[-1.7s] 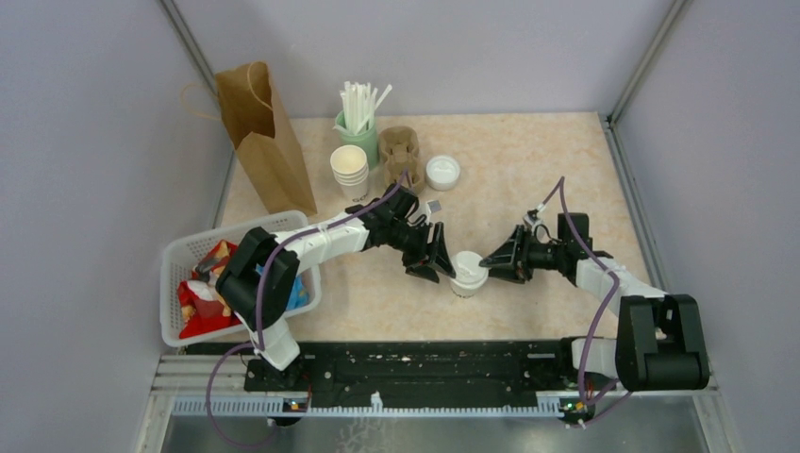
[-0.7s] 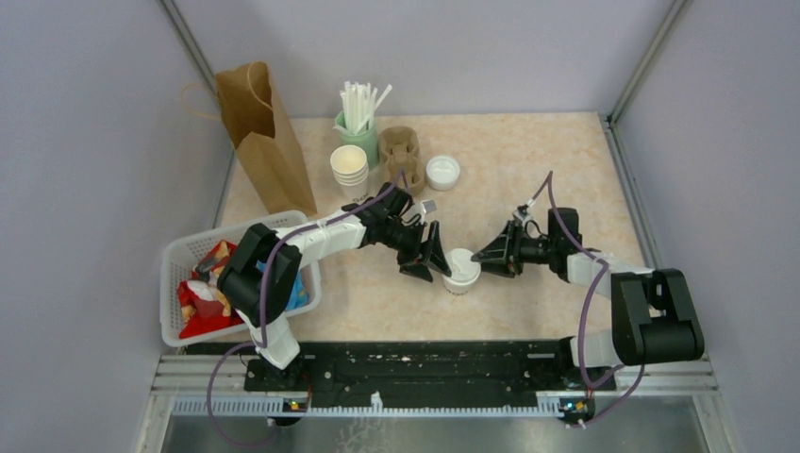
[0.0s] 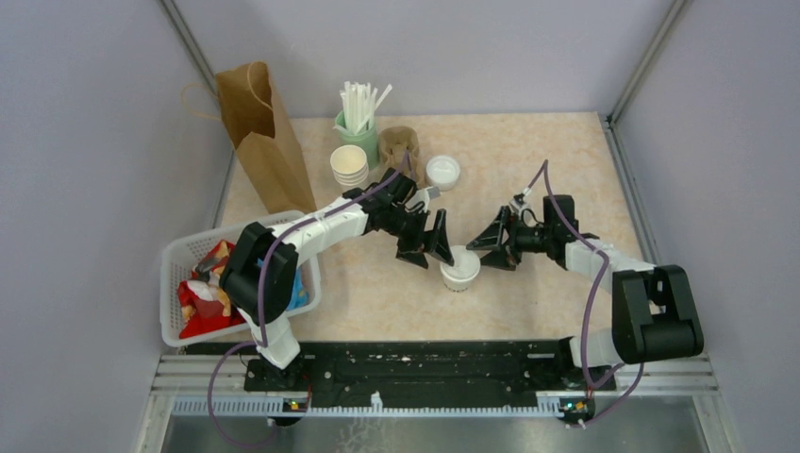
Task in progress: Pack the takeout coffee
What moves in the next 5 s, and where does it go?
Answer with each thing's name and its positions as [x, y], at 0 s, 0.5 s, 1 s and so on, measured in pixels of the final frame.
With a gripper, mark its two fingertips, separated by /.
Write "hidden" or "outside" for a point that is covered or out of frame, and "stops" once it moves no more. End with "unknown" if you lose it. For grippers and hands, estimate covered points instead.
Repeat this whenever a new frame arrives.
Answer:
white lidded coffee cup: [460, 268] [460, 268] [460, 268] [460, 268] [460, 268] [460, 268] [491, 248] [530, 231] [555, 225] stops
robot's left gripper: [429, 265]/[453, 263] [432, 276]/[451, 273] [419, 246]/[447, 246] [372, 217]/[405, 220] [369, 224]/[402, 227] [369, 226]/[402, 229] [370, 227]/[403, 229] [374, 219]/[407, 223] [371, 222]/[404, 226] [367, 209]/[402, 212] [376, 203]/[410, 207]
robot's right gripper: [468, 247]/[477, 261] [468, 253]/[472, 260] [459, 235]/[487, 239] [444, 268]/[478, 253] [444, 269]/[477, 253] [445, 268]/[475, 255] [456, 254]/[486, 246] [541, 209]/[572, 219] [544, 212]/[581, 223] [508, 159]/[544, 167] [425, 170]/[439, 187]

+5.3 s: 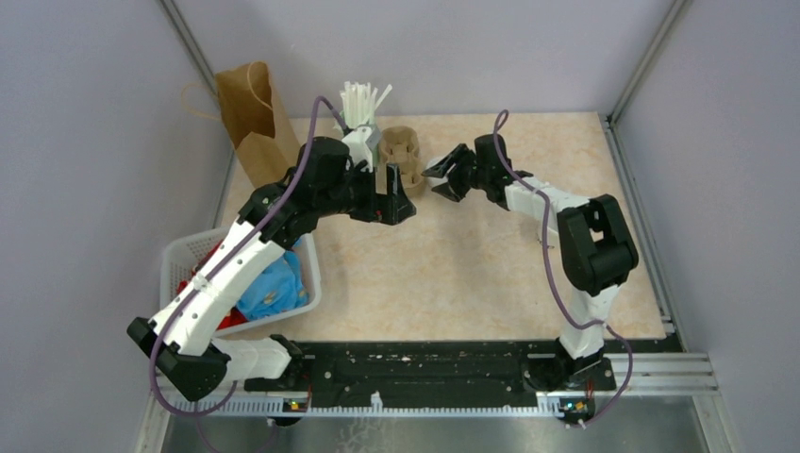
robot's right gripper: [423, 175]/[431, 188] [420, 186]/[424, 194] [417, 180]/[421, 187] [415, 175]/[418, 182] [415, 179]/[420, 188] [413, 177]/[416, 183] [411, 168]/[416, 178] [413, 158]/[416, 169] [415, 158]/[419, 170] [415, 164]/[419, 173] [417, 167]/[421, 176]

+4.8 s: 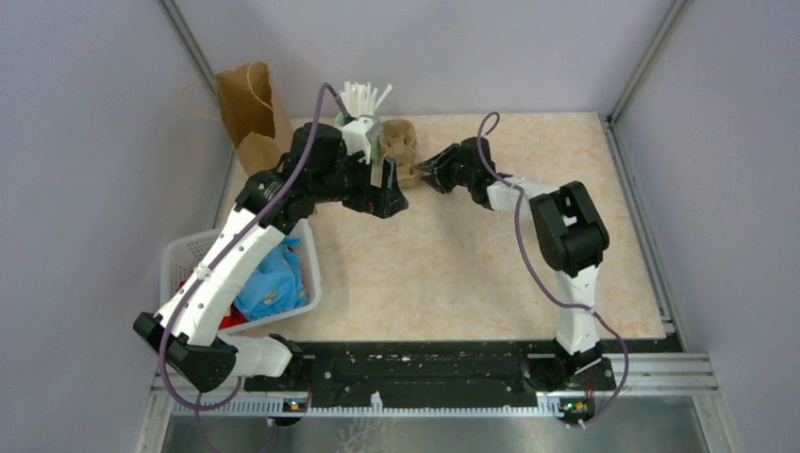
brown pulp cup carrier: [399, 151] [399, 151] [399, 150] [402, 151] [408, 159] [408, 173] [404, 182] [399, 184] [397, 181] [397, 178] [403, 169]
stack of brown pulp carriers: [400, 158] [400, 157] [400, 156] [403, 157] [408, 164] [408, 178] [405, 188] [401, 191] [400, 188] [399, 185] [404, 179]
robot's left gripper: [374, 191]/[407, 203] [374, 192]/[407, 203] [374, 191]/[406, 202] [370, 190]/[404, 200] [359, 171]/[396, 179] [360, 186]/[396, 187] [362, 190]/[397, 190] stops
robot's right gripper: [416, 168]/[421, 177] [416, 164]/[420, 171] [415, 165]/[418, 169] [416, 157]/[416, 157] [423, 143]/[423, 143] [424, 168]/[424, 168] [424, 181]/[424, 181] [415, 198]/[418, 202] [410, 199]/[414, 203] [414, 192]/[414, 193] [422, 182]/[422, 182]

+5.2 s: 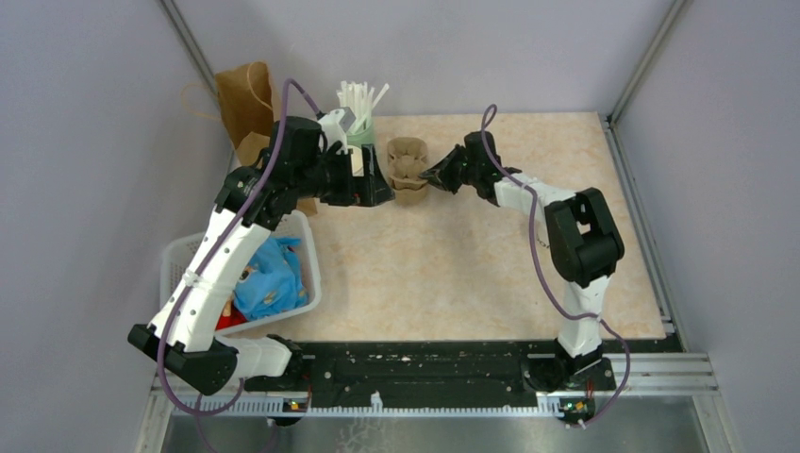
brown pulp cup carrier: [408, 164] [396, 147] [412, 146] [421, 165] [416, 206] [415, 212] [414, 211] [409, 206] [411, 201] [415, 194] [430, 197]
robot's left gripper: [359, 192]/[393, 193] [358, 191]/[392, 191] [353, 181]/[389, 181] [359, 171]/[390, 166] [363, 177]/[387, 173] [377, 183]/[382, 182] [375, 178]/[375, 178] [370, 178]/[370, 178] [371, 175]/[371, 175] [371, 173]/[371, 173] [301, 148]/[337, 132]
robot's right gripper: [421, 177]/[421, 177] [414, 171]/[414, 171] [432, 163]/[432, 163] [451, 181]/[451, 181] [450, 215]/[450, 215] [450, 223]/[450, 223] [449, 221]/[462, 222] [453, 221]/[456, 231] [453, 219]/[453, 225] [456, 217]/[456, 217] [471, 217]/[471, 217]

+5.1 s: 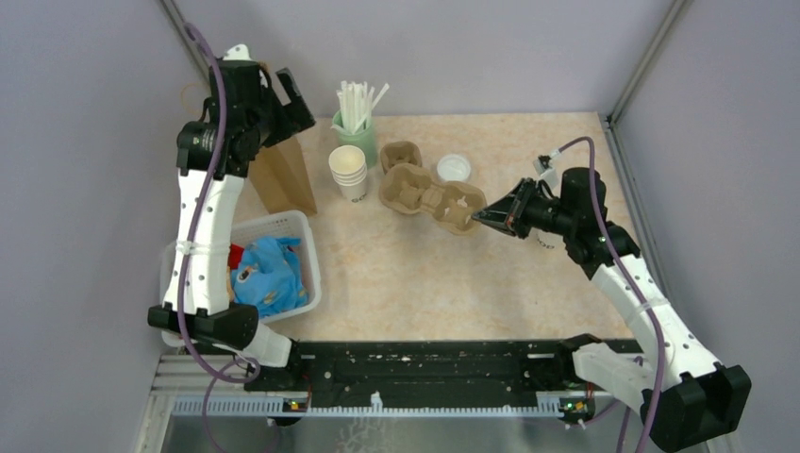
brown pulp cup carrier: [432, 198] [440, 201] [441, 202] [439, 204] [439, 204] [438, 203] [439, 203] [440, 203] [439, 206] [441, 205] [450, 203]
brown paper bag: [266, 140] [266, 140] [266, 140] [266, 140] [269, 141] [283, 147] [297, 152] [312, 169] [322, 200] [330, 222] [336, 231]
stack of white paper cups: [350, 173] [350, 173] [350, 173] [350, 173] [350, 173] [350, 173] [355, 174] [360, 177] [363, 179] [368, 183] [369, 183]
robot's left gripper: [270, 132]/[309, 114] [221, 123]/[255, 106] [239, 109]/[270, 93] [251, 120]/[279, 109] [278, 126]/[282, 125] [302, 123]/[302, 123] [323, 127]/[323, 127] [340, 146]/[340, 146] [346, 180]/[346, 180] [341, 205]/[341, 205] [336, 226]/[336, 226]

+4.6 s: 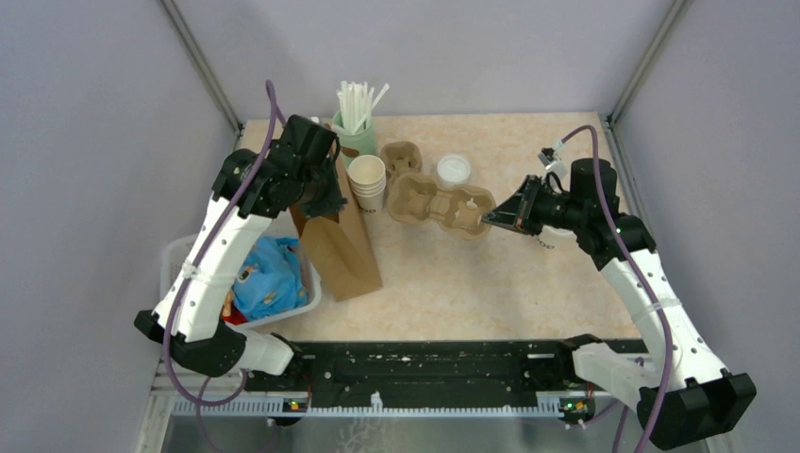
brown pulp cup carrier: [441, 205] [452, 203] [464, 198] [514, 174] [545, 168] [556, 157] [550, 153] [544, 148] [534, 140] [531, 170] [510, 235]
brown paper bag: [330, 222] [337, 232] [345, 243] [392, 248] [441, 248] [452, 240] [453, 235] [454, 230] [454, 230] [438, 215] [435, 226]
robot's left gripper: [342, 205]/[342, 205] [336, 226]/[336, 226] [355, 245]/[355, 245] [418, 248]/[418, 248] [436, 237]/[458, 253] [390, 244]/[413, 250] [406, 216]/[411, 218] [381, 188]/[411, 190] [403, 182]/[433, 185] [427, 159]/[427, 159] [430, 182]/[430, 182]
robot's right gripper: [484, 217]/[484, 217] [489, 217]/[489, 217] [499, 215]/[499, 215] [556, 189]/[556, 189] [586, 189]/[586, 189] [584, 181]/[584, 181] [582, 174]/[582, 174] [583, 169]/[583, 169] [577, 155]/[577, 155] [579, 178]/[579, 178] [558, 245]/[558, 245]

